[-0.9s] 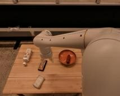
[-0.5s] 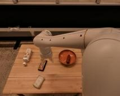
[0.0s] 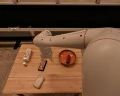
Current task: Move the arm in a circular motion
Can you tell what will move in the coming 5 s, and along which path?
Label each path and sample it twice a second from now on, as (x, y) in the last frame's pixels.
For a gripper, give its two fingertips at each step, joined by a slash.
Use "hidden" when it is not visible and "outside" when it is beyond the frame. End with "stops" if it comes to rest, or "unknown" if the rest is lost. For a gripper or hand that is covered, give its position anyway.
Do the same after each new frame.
robot's right gripper: (42, 64)/(53, 62) (42, 64)/(53, 62) (42, 64)/(53, 62) (39, 66)/(51, 64) (34, 80)/(47, 76) (39, 87)/(54, 82) (53, 75)/(66, 74) (64, 62)/(76, 63) (67, 51)/(78, 52) (58, 45)/(68, 45) (46, 48)/(55, 46)

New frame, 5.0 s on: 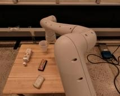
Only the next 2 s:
robot's right gripper: (46, 48)/(55, 46) (34, 57)/(44, 53) (27, 70)/(37, 62) (24, 87)/(34, 75) outside/(42, 84)

